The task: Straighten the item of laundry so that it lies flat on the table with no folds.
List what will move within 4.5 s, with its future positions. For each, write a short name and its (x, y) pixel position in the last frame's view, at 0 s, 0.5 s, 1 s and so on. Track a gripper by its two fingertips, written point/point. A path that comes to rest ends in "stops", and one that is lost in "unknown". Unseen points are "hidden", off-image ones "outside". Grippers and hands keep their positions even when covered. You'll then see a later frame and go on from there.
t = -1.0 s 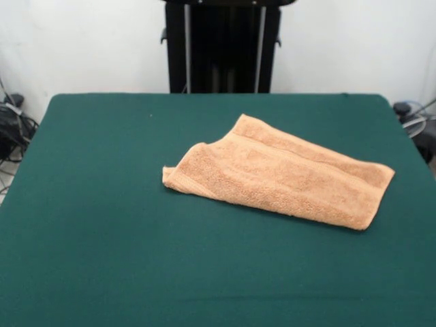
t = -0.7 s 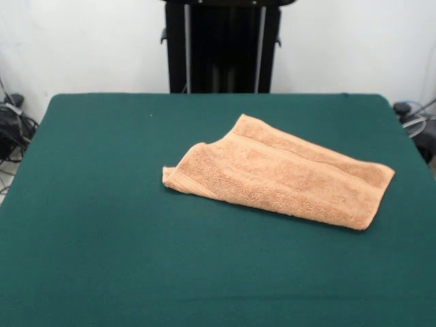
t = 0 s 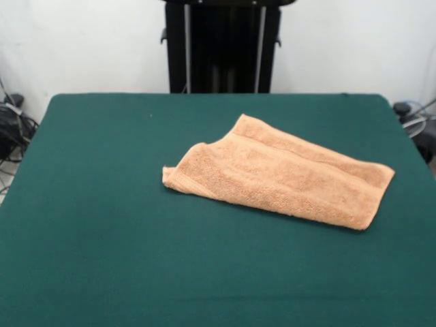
gripper: outside outside outside outside outside (189, 8)/(153, 1) outside outside outside (231, 9)/(192, 2)

